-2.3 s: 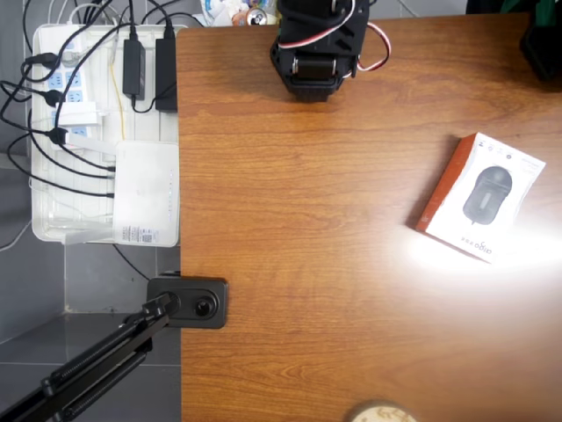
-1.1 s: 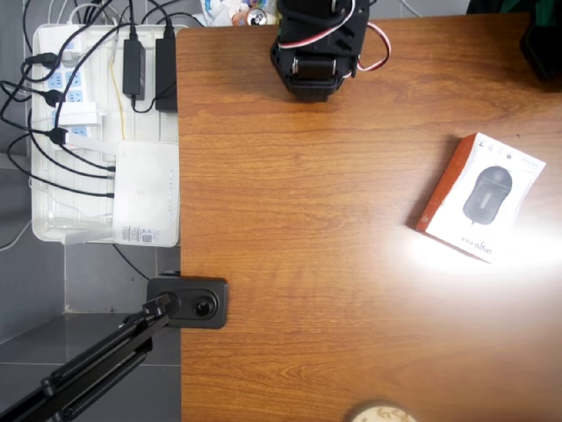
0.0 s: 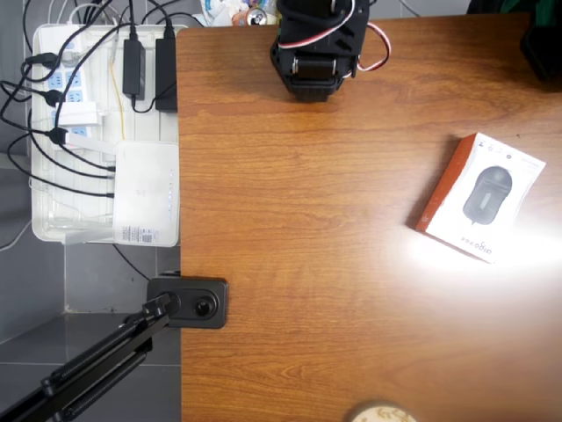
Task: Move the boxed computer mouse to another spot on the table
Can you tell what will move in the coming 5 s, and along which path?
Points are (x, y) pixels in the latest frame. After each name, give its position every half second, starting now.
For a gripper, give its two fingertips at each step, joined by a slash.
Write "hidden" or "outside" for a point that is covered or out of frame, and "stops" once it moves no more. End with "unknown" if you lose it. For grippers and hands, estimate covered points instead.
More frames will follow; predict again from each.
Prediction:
white and orange mouse box: (481, 197) (481, 197) (481, 197) (481, 197) (481, 197) (481, 197) (481, 197) (481, 198) (482, 201) (419, 228) (300, 263)
black robot gripper: outside outside outside outside (538, 258)/(555, 241) (479, 214)/(560, 235) (431, 167)/(548, 216) (428, 163)/(529, 207) (441, 170)/(521, 209) (406, 192)/(457, 237) (317, 220)/(333, 276)

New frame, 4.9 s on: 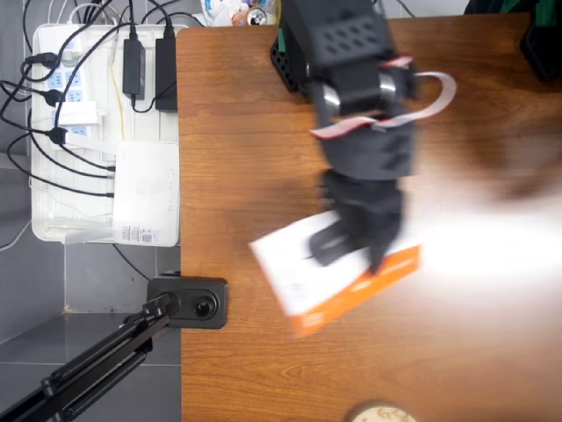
white and orange mouse box: (335, 263) (205, 247) (236, 189) (241, 188) (250, 190) stops
black robot gripper: (346, 217)/(373, 273) (233, 216)/(218, 276) (253, 164)/(237, 226) (258, 160)/(241, 226) (264, 155)/(245, 231) (254, 169)/(230, 248) (229, 205)/(215, 250) (218, 221)/(223, 224) outside outside outside

